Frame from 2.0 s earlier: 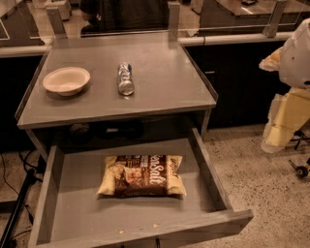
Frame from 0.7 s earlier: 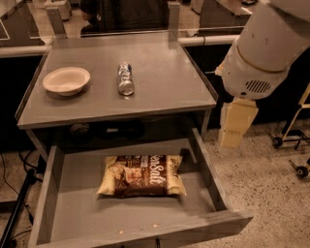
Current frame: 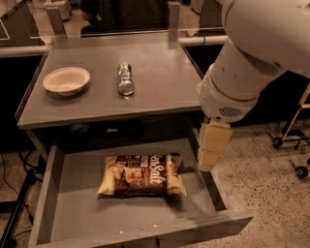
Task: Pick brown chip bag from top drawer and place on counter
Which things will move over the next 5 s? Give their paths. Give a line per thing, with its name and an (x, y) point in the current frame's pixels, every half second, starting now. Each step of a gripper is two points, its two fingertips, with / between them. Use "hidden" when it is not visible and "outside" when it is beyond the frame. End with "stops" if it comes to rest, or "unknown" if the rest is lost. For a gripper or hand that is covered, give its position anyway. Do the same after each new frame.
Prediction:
robot gripper: (205, 169)/(201, 152) (190, 175)/(186, 157) (180, 183)/(177, 163) (172, 191)/(171, 169) (168, 195)/(168, 171) (168, 195)/(168, 170) (168, 194)/(167, 169) (160, 194)/(161, 168) (153, 192)/(155, 165) (150, 193)/(152, 166) (149, 199)/(152, 170)

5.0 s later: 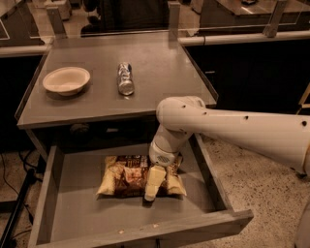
brown chip bag: (141, 176) (141, 176) (141, 176) (139, 177) (139, 176) (140, 173) (147, 169) (158, 165) (168, 162) (177, 158) (183, 150)
robot gripper: (149, 199)/(152, 170) (149, 197)/(152, 171) (150, 193)/(152, 173) (150, 188)/(152, 176) (151, 184)/(152, 176) (153, 179)/(154, 173) (159, 174)/(160, 168) (169, 171)/(171, 166) (179, 169)/(181, 163) (188, 165)/(190, 159) (194, 158)/(196, 153)

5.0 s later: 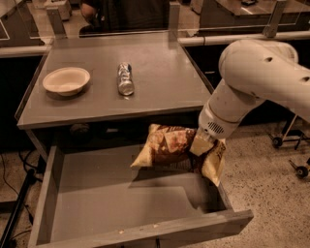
brown chip bag: (183, 150) (199, 139) (206, 130) (210, 123) (213, 116) (209, 106) (202, 84) (199, 77) (195, 63) (191, 62) (186, 61)
robot gripper: (194, 158)/(196, 153) (209, 148)/(210, 142) (215, 140)/(216, 134) (218, 133)/(219, 127) (220, 126)/(221, 121) (216, 116)/(217, 110) (209, 92)/(210, 87) (205, 84)/(206, 79) (200, 69)/(201, 64) (196, 68)/(197, 63) (192, 66)/(193, 61)

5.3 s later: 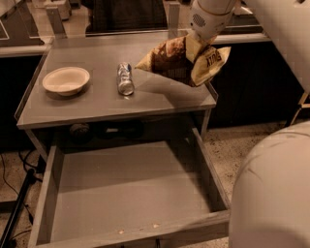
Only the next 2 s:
brown chip bag: (184, 60) (180, 68) (179, 75) stops
robot gripper: (189, 65)/(190, 60) (185, 72)/(186, 67) (183, 78)/(184, 73) stops

